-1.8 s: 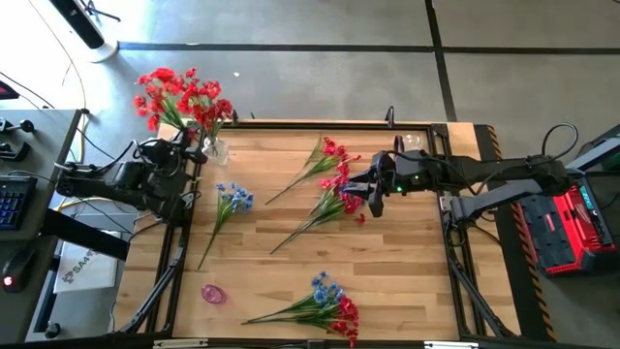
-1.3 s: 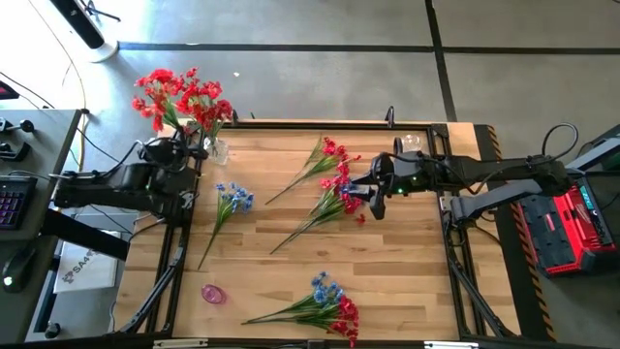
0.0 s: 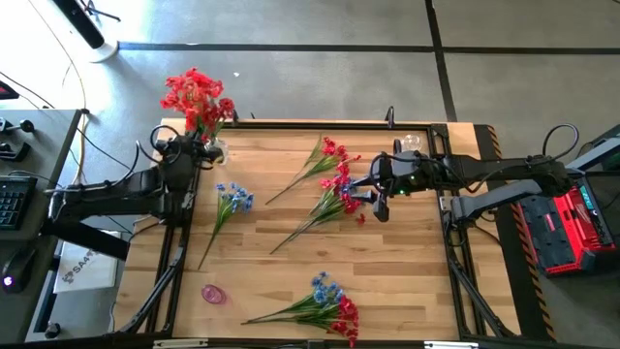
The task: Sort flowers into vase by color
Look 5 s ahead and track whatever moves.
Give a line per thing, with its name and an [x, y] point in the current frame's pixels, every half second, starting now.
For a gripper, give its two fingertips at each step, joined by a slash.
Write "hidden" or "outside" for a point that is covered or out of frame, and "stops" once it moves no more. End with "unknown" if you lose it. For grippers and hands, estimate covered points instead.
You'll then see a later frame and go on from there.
robot's left gripper: [200, 129]/[200, 129] [199, 121]/[199, 121] [203, 121]/[204, 122] [198, 131]/[208, 132] [194, 135]/[204, 137] [197, 137]/[205, 141] [188, 127]/[196, 133] [201, 133]/[204, 140] [239, 167]/[242, 172] [230, 214]/[234, 218] [215, 213]/[225, 217]
robot's right gripper: [352, 196]/[353, 186] [354, 199]/[356, 189] [354, 198]/[356, 188] [353, 192]/[356, 183] [364, 181]/[373, 180] [354, 210]/[363, 209] [353, 221]/[361, 219] [358, 225]/[366, 222] [359, 225]/[368, 221] stops

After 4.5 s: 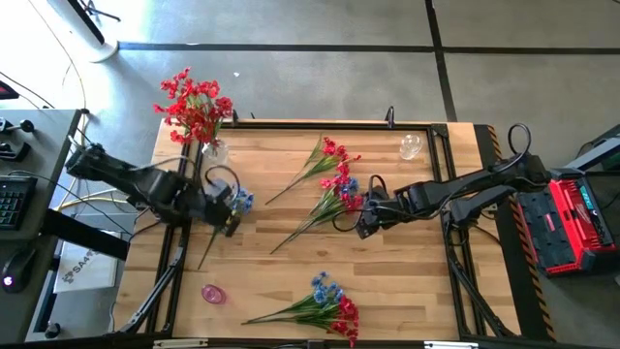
blue flower bunch: [227, 210] [227, 210] [228, 211] [242, 217] [283, 204] [304, 199] [311, 185] [322, 164] [351, 132] [402, 100] [409, 99]
robot's left gripper: [230, 214]/[234, 218] [215, 213]/[225, 217] [214, 217]/[226, 221] [231, 225]/[234, 226] [283, 216]/[283, 217] [307, 213]/[307, 214] [318, 204]/[318, 204] [321, 181]/[322, 185] [310, 185]/[313, 192] [302, 188]/[305, 194] [299, 187]/[303, 193]
robot's right gripper: [362, 224]/[370, 220] [364, 224]/[372, 219] [365, 227]/[373, 221] [368, 237]/[376, 231] [332, 241]/[334, 233] [317, 211]/[318, 202] [315, 199]/[315, 191] [318, 176]/[318, 176] [362, 137]/[362, 137] [412, 106]/[412, 106] [430, 102]/[430, 102]

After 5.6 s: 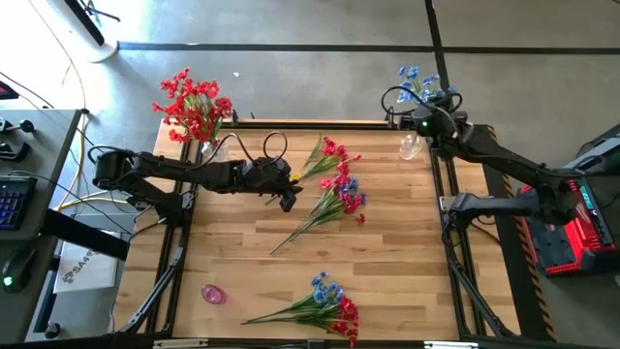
blue flower bunch: [312, 300] [312, 300] [312, 300] [312, 300] [312, 300] [312, 300] [313, 301] [315, 299] [329, 240] [340, 200] [344, 190]
red flower bunch: [325, 317] [325, 317] [325, 317] [325, 317] [325, 317] [325, 317] [325, 319] [326, 324] [335, 283] [341, 250] [342, 242]
robot's left gripper: [298, 183]/[302, 189] [298, 183]/[302, 189] [300, 193]/[303, 198] [302, 228]/[303, 235] [283, 288]/[282, 294] [275, 308]/[275, 314] [280, 308]/[279, 314] [282, 305]/[282, 306] [302, 262]/[302, 262] [311, 223]/[312, 223] [315, 221]/[315, 222]
robot's right gripper: [424, 107]/[424, 107] [420, 107]/[430, 107] [415, 100]/[429, 100] [376, 158]/[384, 153] [360, 198]/[368, 190] [347, 220]/[356, 213] [350, 241]/[359, 234] [359, 252]/[368, 246] [354, 250]/[361, 244] [346, 244]/[351, 232] [338, 227]/[344, 217]

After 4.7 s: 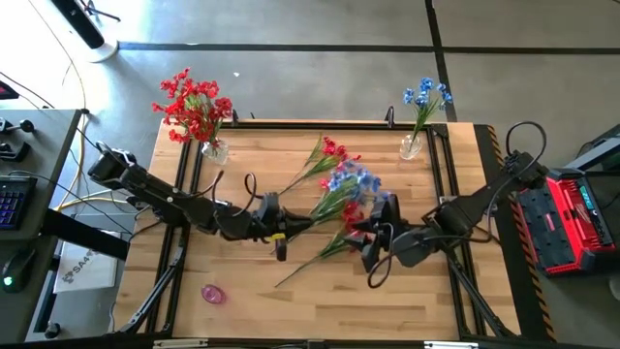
blue flower bunch: [343, 192] [344, 189] [342, 190] [354, 173] [392, 126] [412, 110] [426, 98] [424, 101] stops
robot's left gripper: [313, 222]/[313, 222] [316, 221]/[316, 222] [316, 232]/[316, 232] [313, 220]/[314, 226] [305, 217]/[308, 224] [306, 204]/[309, 210] [306, 197]/[310, 203] [306, 192]/[310, 197] [306, 195]/[310, 200] [301, 208]/[305, 213] [300, 219]/[304, 225]
robot's right gripper: [344, 237]/[350, 226] [331, 224]/[338, 211] [322, 214]/[326, 204] [342, 185]/[343, 184] [386, 132]/[387, 132] [410, 114]/[410, 114] [420, 109]/[420, 109] [418, 112]/[418, 112] [413, 115]/[422, 113] [416, 117]/[432, 114] [425, 113]/[441, 112]

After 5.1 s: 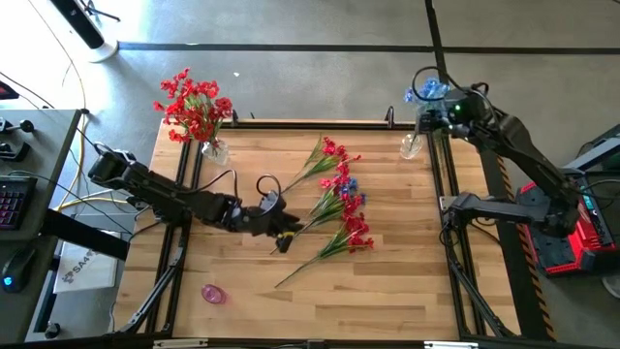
blue flower bunch: [427, 103] [390, 170] [387, 179] [386, 180] [386, 180] [386, 180] [390, 186] [385, 201] [377, 211] [366, 212] [363, 198]
robot's left gripper: [300, 221]/[304, 226] [299, 223]/[303, 228] [300, 210]/[304, 215] [300, 196]/[304, 200] [304, 193]/[308, 198] [305, 183]/[308, 188] [305, 187]/[308, 193] [316, 179]/[317, 187] [322, 174]/[322, 188] [320, 181]/[319, 190] [313, 189]/[313, 189]
robot's right gripper: [421, 115]/[437, 113] [399, 154]/[409, 152] [375, 158]/[385, 152] [385, 178]/[398, 168] [373, 176]/[386, 173] [377, 177]/[387, 177] [384, 187]/[384, 187] [376, 195]/[376, 195] [361, 214]/[361, 214] [354, 215]/[354, 215] [345, 200]/[346, 198]

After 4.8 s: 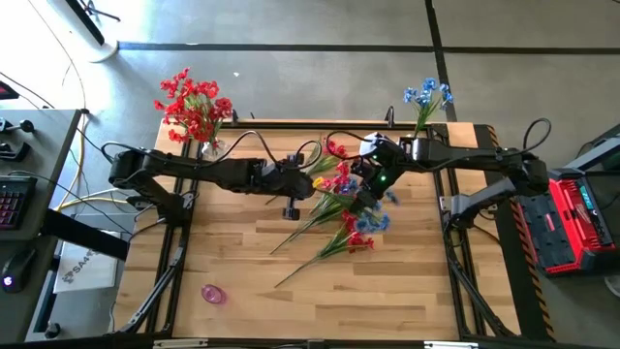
blue flower bunch: [362, 209] [363, 175] [373, 129] [378, 124] [382, 126] [413, 113] [433, 105] [435, 103] [434, 106] [433, 112] [428, 111]
robot's left gripper: [315, 188]/[315, 189] [318, 188]/[318, 188] [335, 165]/[335, 165] [343, 178]/[343, 178] [340, 184]/[340, 186] [328, 185]/[330, 190] [326, 185]/[327, 191] [321, 184]/[323, 190] [320, 174]/[322, 180] [316, 177]/[318, 182] [306, 196]/[308, 202]
robot's right gripper: [350, 211]/[350, 210] [352, 155]/[354, 150] [376, 153]/[376, 147] [347, 160]/[348, 153] [347, 161]/[347, 160] [412, 129]/[412, 129] [424, 124]/[424, 124] [424, 118]/[424, 118] [421, 123]/[423, 123] [411, 118]/[423, 120] [399, 107]/[412, 106]

